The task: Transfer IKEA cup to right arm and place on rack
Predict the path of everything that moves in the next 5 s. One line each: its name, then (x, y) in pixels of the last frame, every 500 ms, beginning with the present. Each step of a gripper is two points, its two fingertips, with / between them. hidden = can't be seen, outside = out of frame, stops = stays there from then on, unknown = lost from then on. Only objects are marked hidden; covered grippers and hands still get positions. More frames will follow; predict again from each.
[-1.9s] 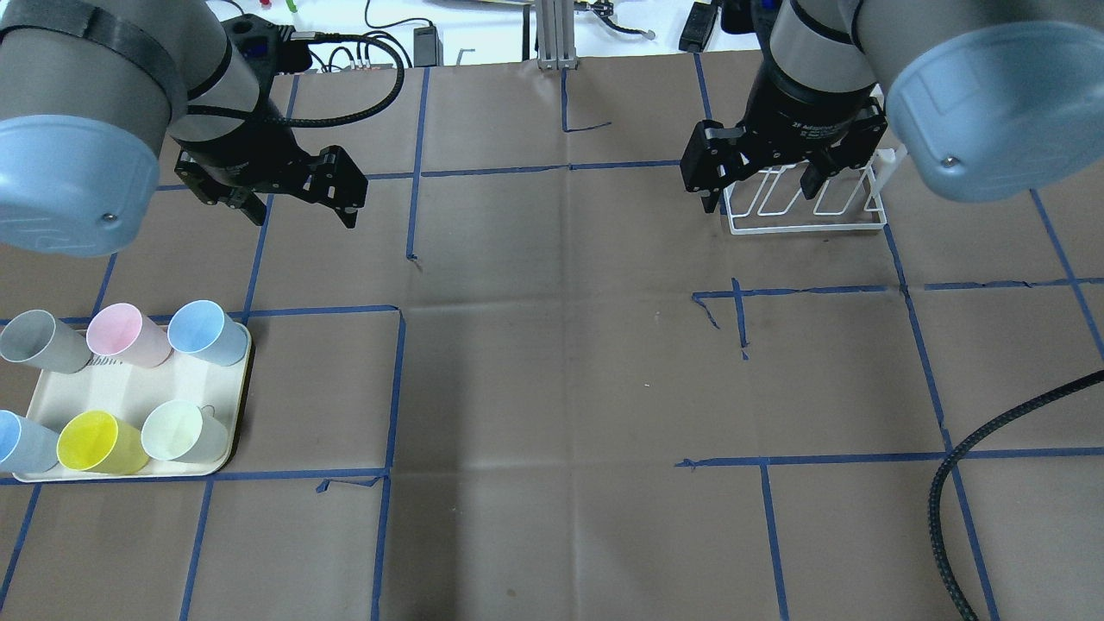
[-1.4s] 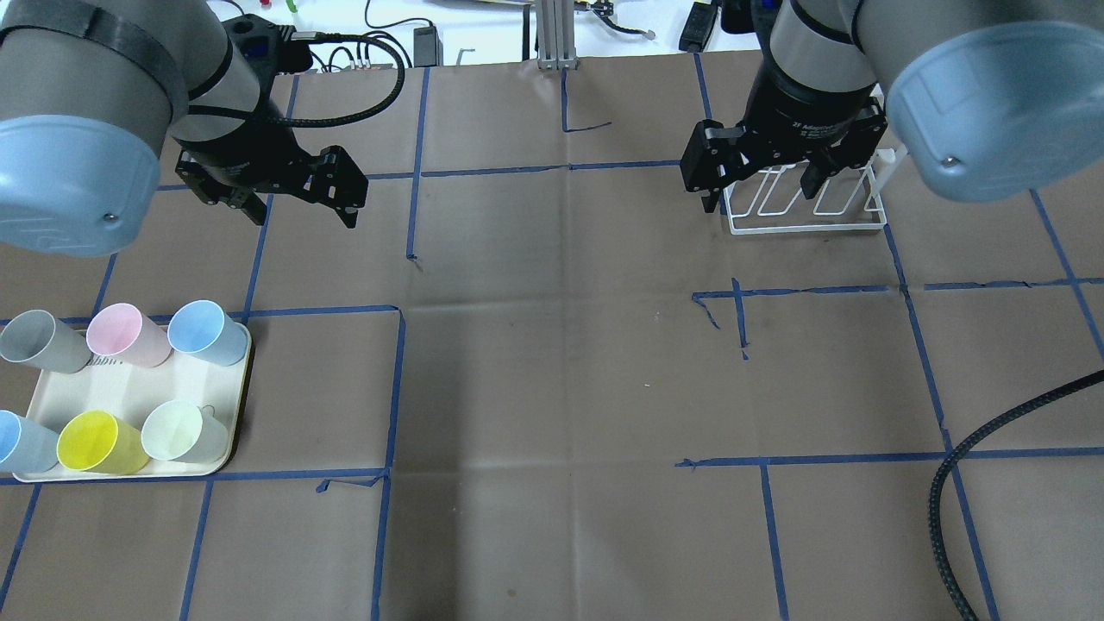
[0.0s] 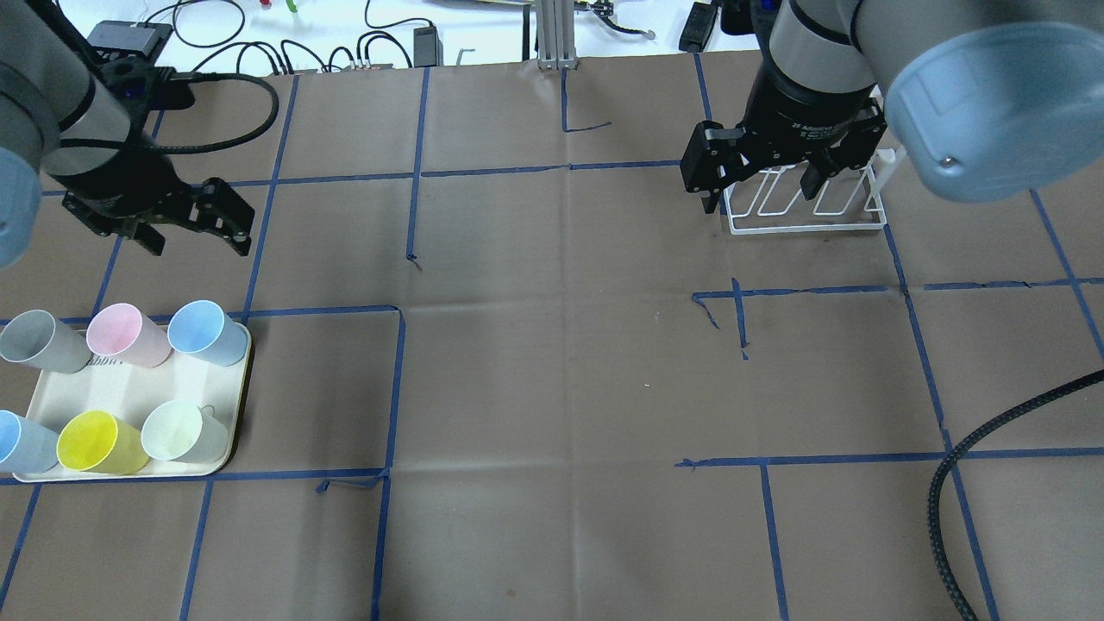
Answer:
light blue cup: (209, 333) (209, 333) (209, 333) (209, 333) (209, 333) (209, 333) (206, 332) (197, 329) (191, 295) (186, 234) (181, 173)
robot's left gripper: (170, 245)/(250, 245) (115, 273)/(191, 273) (150, 287)/(218, 286) (183, 304)/(245, 299) (199, 324)/(259, 318) (193, 329)/(253, 325) (197, 326)/(244, 323) (217, 323)/(220, 323) (183, 295)/(185, 295) (129, 225)/(131, 225) (185, 160)/(186, 160)

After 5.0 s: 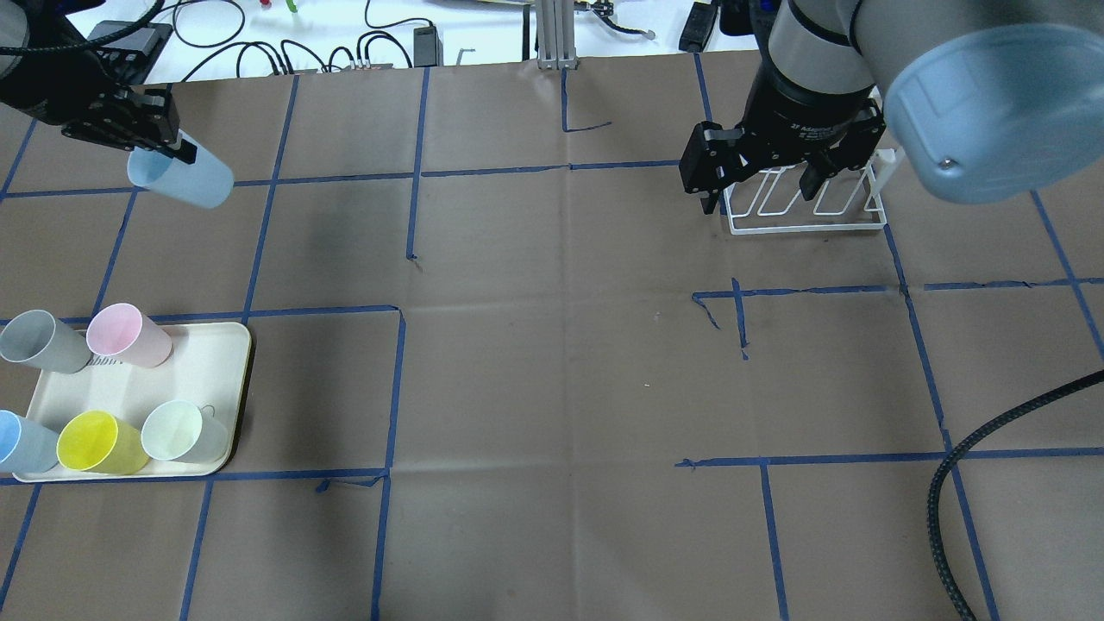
light blue cup: (181, 171) (268, 121) (356, 72) (426, 73) (457, 89) (484, 104) (500, 112) (511, 116) stops
robot's left gripper: (187, 157)/(189, 157) (258, 77)/(259, 77) (351, 56)/(352, 56) (421, 87)/(422, 88) (456, 95)/(456, 95) (481, 120)/(482, 120) (502, 130)/(503, 131) stops
robot's right gripper: (708, 207)/(798, 195) (663, 171)/(748, 167) (581, 113)/(653, 150) (543, 97)/(585, 165) (551, 98)/(564, 179) (553, 83)/(561, 162) (551, 96)/(560, 171) (551, 80)/(552, 159) (533, 78)/(536, 156) (503, 80)/(510, 157) (499, 72)/(505, 150)

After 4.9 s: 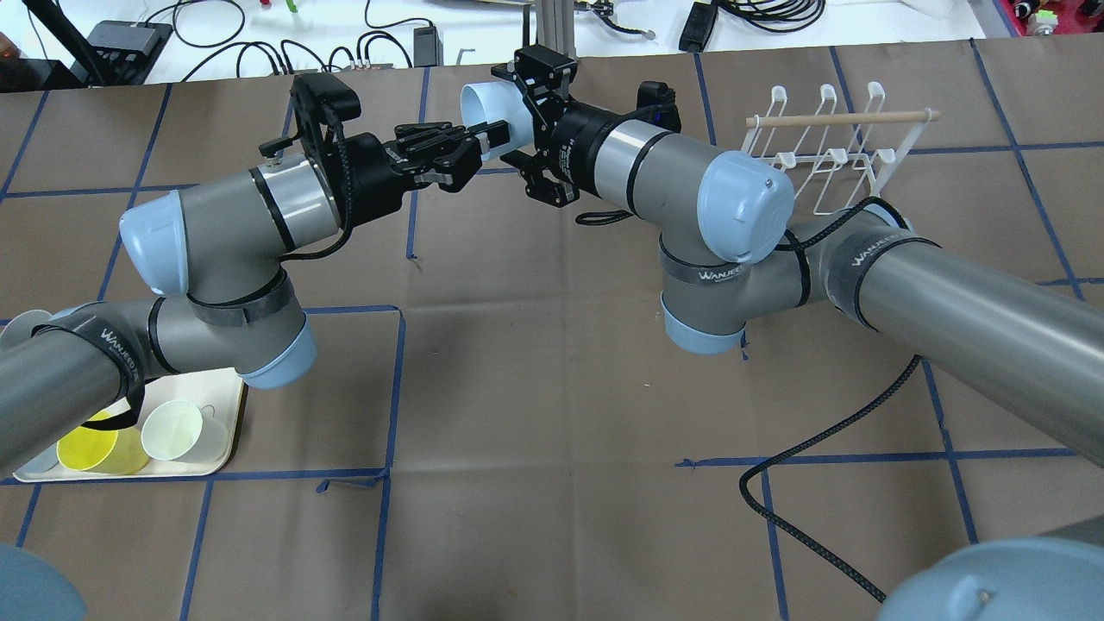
light blue cup: (511, 116) (511, 116) (511, 116) (510, 112) (509, 112) (510, 109) (514, 105) (592, 54) (677, 16) hidden hidden
robot's left gripper: (502, 129)/(503, 129) (502, 129)/(503, 129) (502, 128)/(503, 128) (499, 122)/(502, 124) (481, 112)/(505, 124) (405, 96)/(450, 114) (352, 91)/(398, 102) (322, 87)/(375, 81) (318, 114)/(386, 103) (261, 183)/(343, 176) (248, 217)/(333, 211)
robot's right gripper: (499, 74)/(506, 152) (499, 73)/(505, 145) (498, 78)/(503, 135) (499, 76)/(504, 134) (498, 77)/(503, 134) (499, 75)/(504, 132) (529, 56)/(532, 114) (595, 6)/(606, 60) outside/(696, 3) outside outside

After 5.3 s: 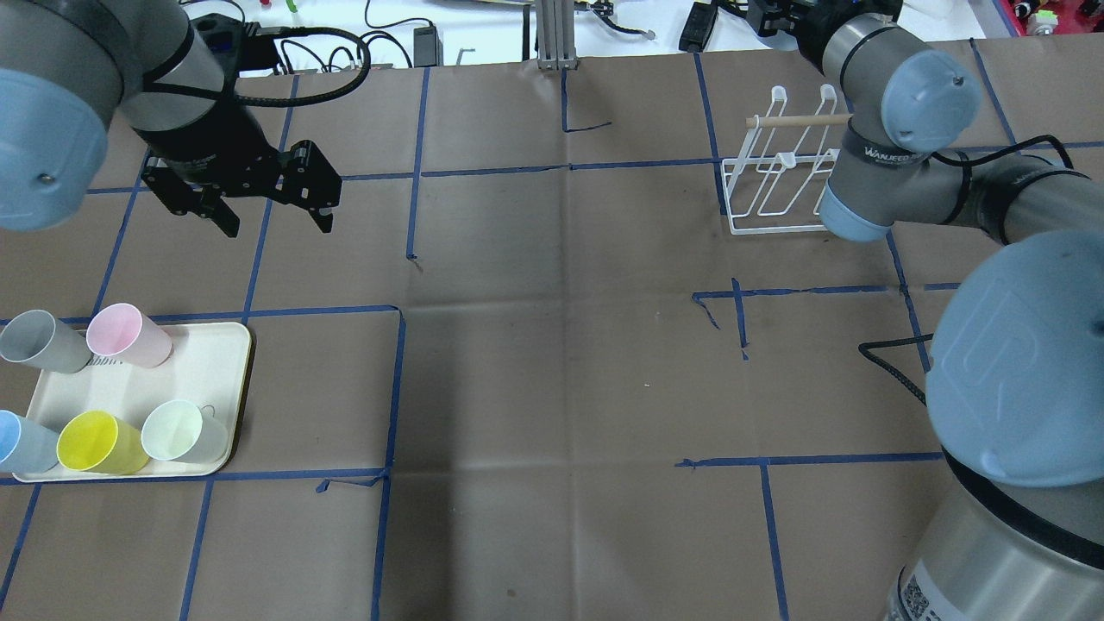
light blue cup: hidden (792, 64) (783, 89) (772, 119) stops
white cup: (185, 433) (185, 433) (185, 433) (185, 433) (185, 433) (185, 433) (185, 433) (180, 431) (156, 416) (98, 376) (93, 302)
robot's left gripper: (222, 249)/(307, 243) (128, 327)/(211, 317) (95, 383)/(175, 375) (120, 398)/(195, 391) (154, 413)/(223, 410) (164, 422)/(231, 422) (167, 432)/(232, 431) (184, 436)/(221, 435) (180, 416)/(181, 416) (107, 368)/(109, 368) (86, 279)/(88, 279)
robot's right gripper: (765, 7)/(812, 5) (765, 42)/(811, 39) (759, 67)/(803, 64) (754, 73)/(810, 70) (754, 55)/(815, 52) (720, 5)/outside outside (559, 0)/(601, 44) (532, 13)/(567, 67) (531, 9)/(563, 67) (534, 4)/(562, 66)

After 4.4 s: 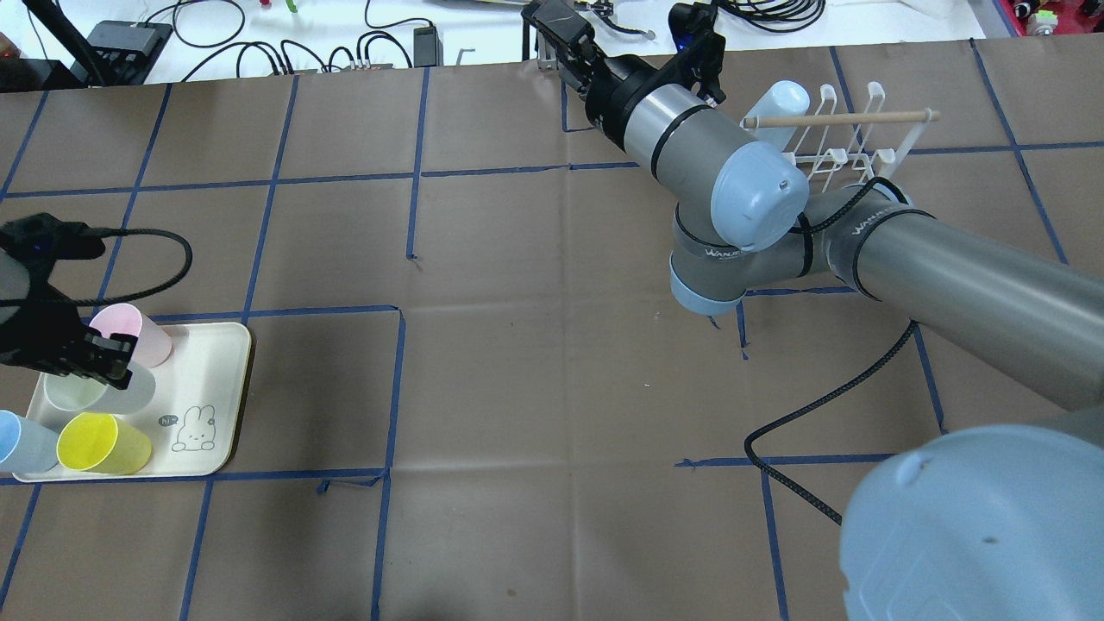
white cup: (98, 385) (93, 310) (121, 212) (229, 63) (304, 21) (352, 37) (390, 49) (418, 58) (455, 69) (445, 65) (414, 57)
robot's left gripper: (116, 376)/(118, 376) (81, 290)/(83, 290) (166, 155)/(167, 155) (221, 53)/(222, 53) (300, 18)/(301, 18) (352, 49)/(353, 49) (382, 72)/(383, 73) (430, 84)/(430, 85) (449, 96)/(450, 97) (441, 94)/(441, 95) (404, 84)/(405, 85)
robot's right gripper: (531, 9)/(563, 67) (534, 4)/(562, 66) (536, 0)/(563, 63) outside/(569, 58) (569, 7)/(589, 76) (574, 26)/(581, 102) (568, 37)/(574, 112) (532, 43)/(541, 117) (502, 44)/(515, 117) (497, 30)/(510, 106) (502, 18)/(515, 95)

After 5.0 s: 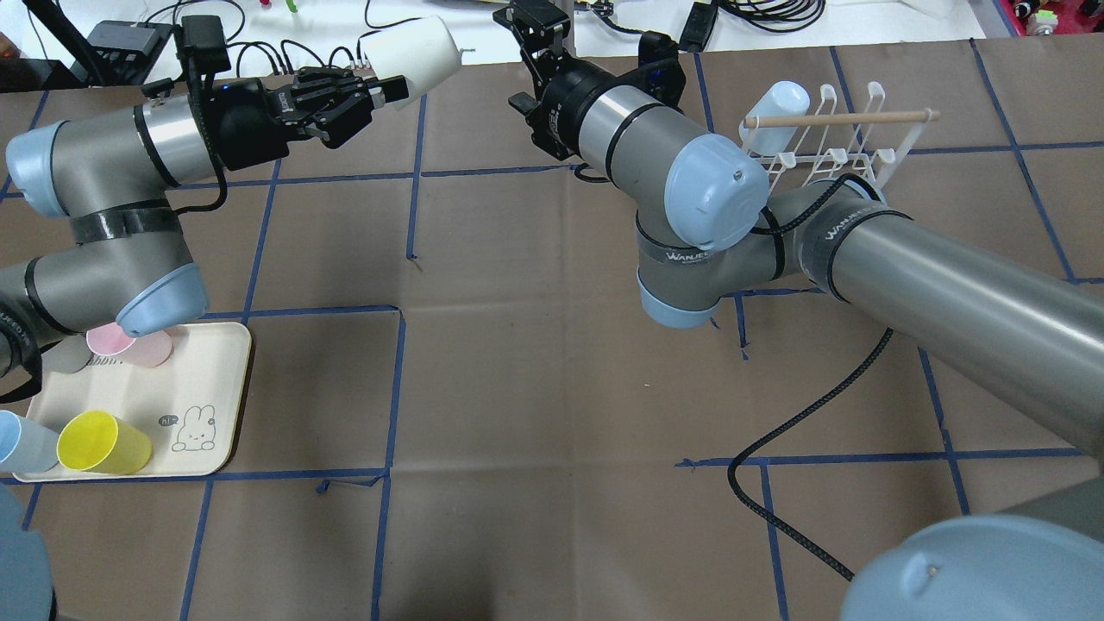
white cup: (412, 57) (445, 65) (464, 71) (454, 69) stops
robot's left gripper: (405, 84)/(405, 85) (449, 98)/(449, 98) (455, 98)/(455, 99) (442, 96)/(442, 96) (445, 98)/(445, 99) (446, 99)/(446, 100) (445, 99)/(446, 100) (446, 100)/(447, 101) (447, 100)/(447, 101) (446, 99)/(447, 100) (441, 88)/(449, 99)
robot's right gripper: (502, 18)/(515, 95) (498, 14)/(510, 93) (501, 15)/(513, 93) (506, 17)/(517, 95) (504, 14)/(515, 92) (501, 18)/(512, 96) (481, 31)/(495, 108) (465, 26)/(480, 103) (461, 27)/(476, 101) (459, 34)/(470, 90) (458, 35)/(470, 91)

